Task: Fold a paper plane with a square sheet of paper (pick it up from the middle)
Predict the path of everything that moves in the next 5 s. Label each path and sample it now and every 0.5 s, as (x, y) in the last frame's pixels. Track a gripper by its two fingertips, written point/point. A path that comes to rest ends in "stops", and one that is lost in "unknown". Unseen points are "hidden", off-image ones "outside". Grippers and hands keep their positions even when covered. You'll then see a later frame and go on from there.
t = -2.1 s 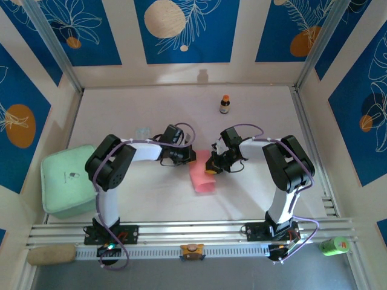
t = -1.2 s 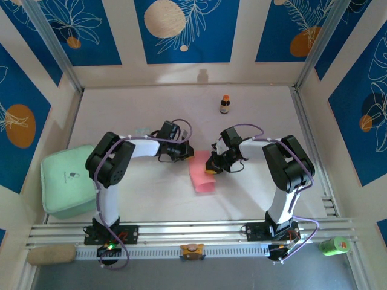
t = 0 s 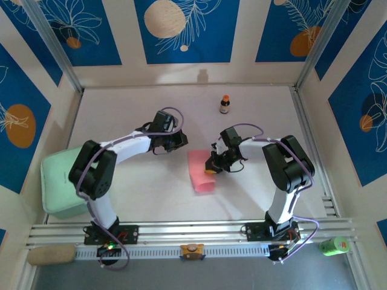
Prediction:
robot's left gripper: (186, 144)/(187, 143) (199, 167)/(199, 166) (193, 177)/(194, 176) (194, 173)/(195, 172) (194, 180)/(195, 180) (195, 179)/(196, 178) (194, 186)/(195, 186) (192, 184)/(193, 184) (195, 189)/(196, 188) (191, 194)/(192, 193) (181, 181)/(184, 181)

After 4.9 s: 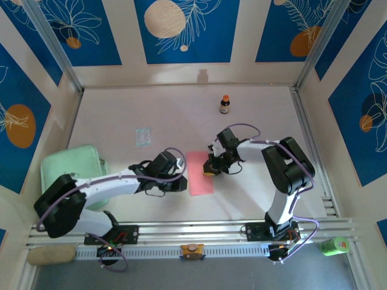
robot's left gripper: (183, 186)/(186, 186) (186, 163)/(189, 162) (194, 158)/(196, 157) (193, 160)/(195, 159) (193, 160)/(195, 159) (193, 160)/(195, 159) (193, 160)/(195, 159) (194, 160)/(196, 159) (190, 149)/(197, 146) (193, 160)/(201, 162) (199, 179)/(208, 188)
robot's right gripper: (204, 173)/(204, 173) (211, 164)/(212, 164) (211, 175)/(212, 176) (205, 176)/(205, 176) (205, 175)/(206, 176) (210, 179)/(216, 183) (207, 180)/(212, 183) (207, 173)/(209, 175) (208, 173)/(208, 173) (208, 171)/(209, 171) (208, 169)/(208, 169)

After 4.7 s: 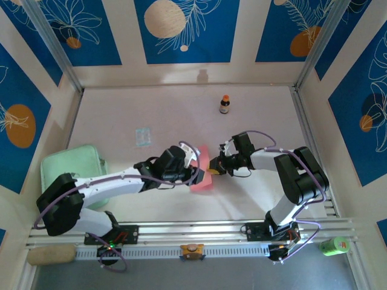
robot's left gripper: (195, 169)/(203, 174) (204, 180)/(213, 191) (204, 179)/(212, 189) (208, 182)/(209, 183) (209, 178)/(209, 178) (215, 178)/(215, 178) (210, 180)/(212, 181) (209, 182)/(209, 182) (208, 181)/(210, 182) (206, 181)/(209, 182) (206, 180)/(207, 181)
robot's right gripper: (208, 169)/(208, 169) (208, 169)/(208, 169) (208, 169)/(208, 169) (208, 169)/(208, 170) (218, 161)/(220, 162) (221, 168)/(222, 169) (216, 174)/(216, 174) (217, 176)/(217, 176) (212, 179)/(213, 180) stops

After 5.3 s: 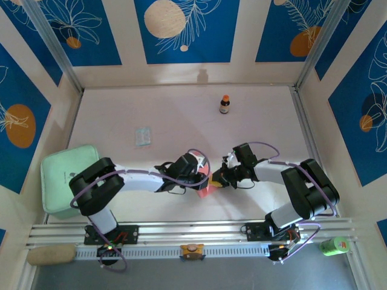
robot's left gripper: (205, 181)/(207, 181) (206, 180)/(208, 181) (206, 180)/(206, 180) (207, 179)/(208, 179) (213, 178)/(214, 178) (212, 181)/(212, 181) (209, 182)/(209, 182) (209, 182)/(209, 182) (209, 181)/(210, 181) (205, 179)/(205, 179) (202, 176)/(202, 176)
robot's right gripper: (211, 182)/(211, 182) (210, 181)/(210, 181) (214, 183)/(214, 183) (214, 182)/(214, 182) (221, 186)/(221, 186) (219, 180)/(219, 181) (218, 185)/(218, 185) stops

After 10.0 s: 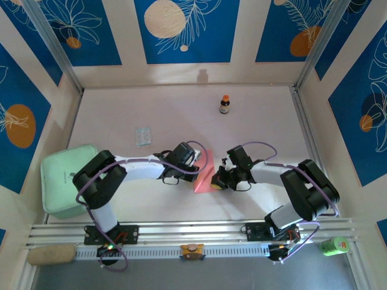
robot's left gripper: (196, 175)/(196, 175) (195, 176)/(196, 176) (196, 175)/(196, 175) (196, 175)/(197, 175) (197, 175)/(198, 175) (198, 175)/(198, 175) (198, 175)/(198, 175) (198, 175)/(198, 175) (198, 175)/(198, 175) (193, 169)/(200, 170) (207, 177)/(208, 177)
robot's right gripper: (212, 185)/(212, 185) (210, 179)/(210, 179) (202, 170)/(202, 170) (205, 175)/(205, 175) (208, 171)/(208, 171) (211, 171)/(212, 172) (216, 169)/(216, 169) (214, 164)/(214, 165) (209, 174)/(209, 174) stops

